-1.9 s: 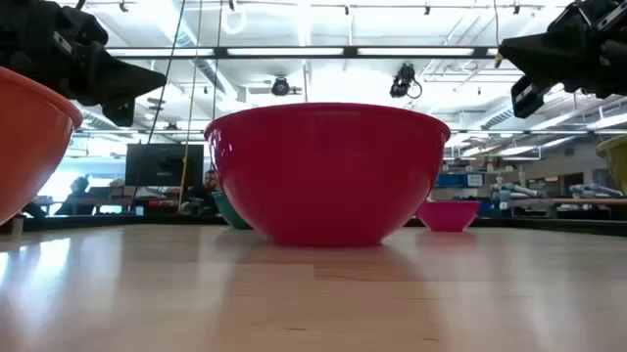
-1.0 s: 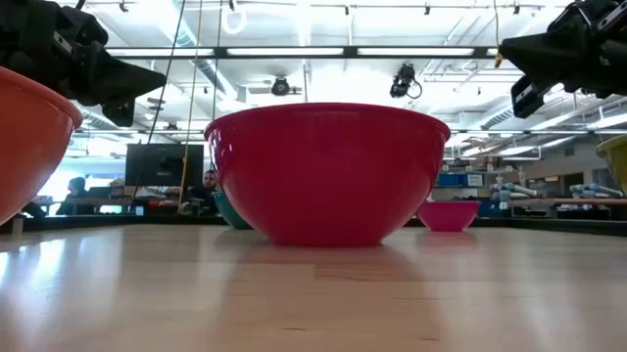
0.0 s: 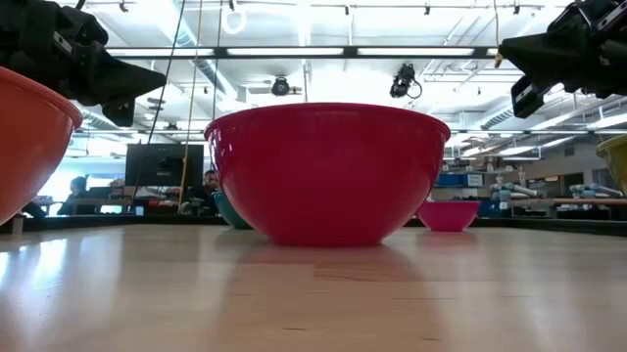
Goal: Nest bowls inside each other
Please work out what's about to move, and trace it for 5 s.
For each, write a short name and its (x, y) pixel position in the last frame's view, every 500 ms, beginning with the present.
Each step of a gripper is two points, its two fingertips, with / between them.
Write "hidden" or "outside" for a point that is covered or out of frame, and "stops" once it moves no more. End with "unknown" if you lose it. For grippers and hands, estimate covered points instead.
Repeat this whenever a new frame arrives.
orange bowl: (24, 145) (24, 145) (24, 145) (24, 145) (24, 145) (24, 145) (26, 147) (57, 84) (188, 59) (300, 76) hidden
robot's left gripper: (164, 80)/(164, 80) (164, 79)/(164, 78) (166, 82)/(166, 81) (174, 87)/(174, 86) (173, 86)/(173, 85) (80, 79)/(66, 47) (26, 160)/outside (22, 164)/(21, 163) (217, 46)/(217, 46) (292, 138)/(293, 137) (299, 156)/(304, 152)
robot's right gripper: (501, 48)/(498, 52) (501, 48)/(498, 52) (501, 48)/(498, 51) (497, 34)/(496, 37) (475, 74)/(474, 77) (471, 54)/(470, 57) (432, 57)/(432, 61) (414, 68)/(415, 72) (437, 92)/(443, 99) (498, 110)/(506, 117) (588, 101)/(585, 115)

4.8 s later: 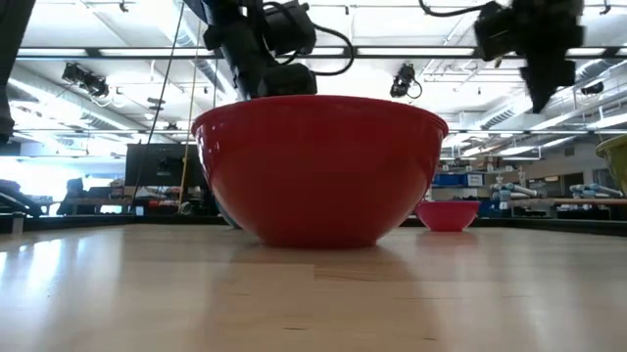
yellow-green bowl: (617, 164) (614, 169) (612, 174) (602, 178) (525, 121) (405, 85) (337, 90) (316, 109) hidden hidden hidden
robot's left gripper: (295, 164)/(297, 161) (324, 109)/(334, 98) (328, 72)/(334, 57) (307, 65)/(313, 50) (301, 64)/(310, 49) (322, 52)/(337, 35) (295, 76)/(303, 69) (294, 114)/(295, 114) (304, 173)/(306, 171) (291, 122)/(305, 112) (258, 124)/(270, 119)
robot's right gripper: (538, 101)/(540, 113) outside outside outside (550, 105)/(550, 107) (429, 96)/(430, 96) (378, 92)/(380, 93) (372, 74)/(381, 82) (412, 92)/(422, 98) (465, 168)/(478, 167) (473, 201)/(487, 201)

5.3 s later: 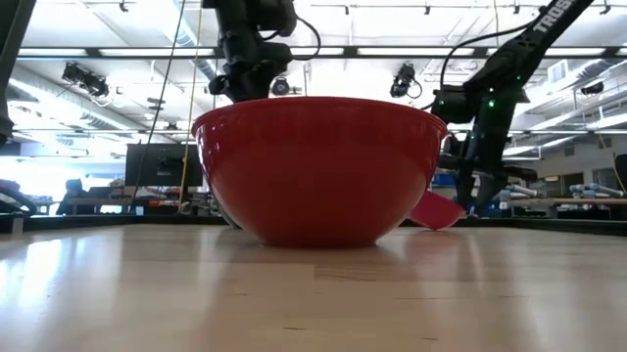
small pink bowl: (434, 208) (412, 213) (404, 215) (401, 214) (357, 131) (324, 82) (303, 81) (285, 100) hidden hidden hidden
robot's left gripper: (252, 124)/(263, 119) (238, 119)/(249, 114) (216, 86)/(228, 82) (172, 102)/(187, 99) (260, 78)/(271, 67) (301, 60)/(310, 50) (298, 71)/(299, 70) (299, 141)/(299, 141) (305, 182)/(312, 176) (305, 188)/(309, 184) (296, 129)/(297, 129)
robot's right gripper: (460, 210)/(473, 212) (443, 204)/(456, 208) (418, 191)/(431, 196) (420, 217)/(425, 218) (374, 129)/(375, 130) (340, 80)/(342, 81) (328, 63)/(332, 64) (340, 33)/(355, 43) (354, 51)/(369, 59) (359, 63)/(374, 70) (359, 80)/(375, 87)

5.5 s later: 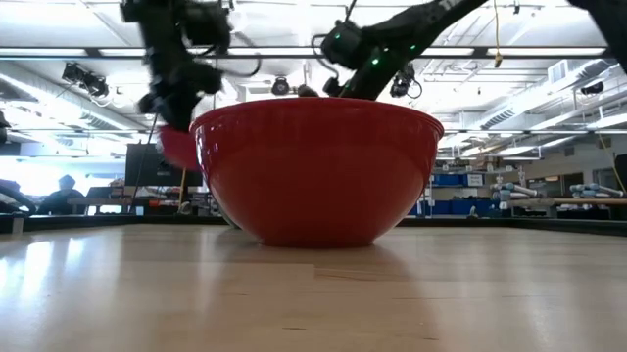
small pink bowl: (196, 147) (143, 202) (142, 213) (142, 213) (142, 213) (142, 213) (142, 213) (142, 213) (152, 212) (168, 209) hidden
robot's left gripper: (189, 146)/(189, 146) (139, 180)/(148, 178) (152, 163)/(165, 159) (198, 107)/(211, 97) (182, 96)/(195, 89) (179, 128)/(192, 120) (156, 161)/(169, 157) (143, 180)/(157, 182) (143, 211)/(150, 213) (186, 162)/(187, 162) (299, 99)/(300, 99)
robot's right gripper: (307, 148)/(322, 157) (289, 181)/(306, 189) (280, 192)/(295, 200) (286, 192)/(288, 193) (313, 82)/(313, 83) (349, 103)/(349, 104) (349, 104)/(367, 119) (338, 91)/(357, 108) (341, 88)/(360, 105) (395, 58)/(411, 69) (409, 65)/(425, 74)

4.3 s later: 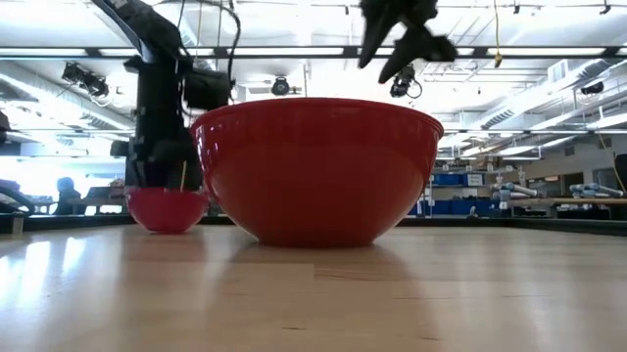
robot's left gripper: (153, 207)/(154, 208) (284, 69)/(284, 68) (305, 153)/(305, 153) (300, 129)/(307, 116) (291, 99)/(297, 89) (296, 180)/(302, 175) (324, 44)/(328, 30) outside (204, 8)/(204, 7) (181, 34)/(181, 34) (171, 63)/(171, 63)
robot's right gripper: (363, 69)/(381, 84) (409, 65)/(425, 73) (412, 65)/(428, 73) (407, 51)/(419, 64) outside (372, 3)/(377, 15) outside outside outside outside (492, 31)/(492, 31)

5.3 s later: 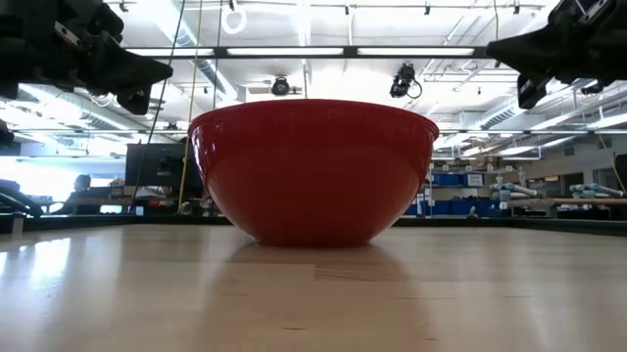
robot's left gripper: (171, 70)/(170, 70) (176, 74)/(176, 74) (183, 80)/(183, 80) (176, 81)/(175, 81) (177, 91)/(177, 90) stops
robot's right gripper: (487, 51)/(487, 51) (479, 68)/(478, 68) (479, 62)/(479, 63) (483, 85)/(482, 86) stops

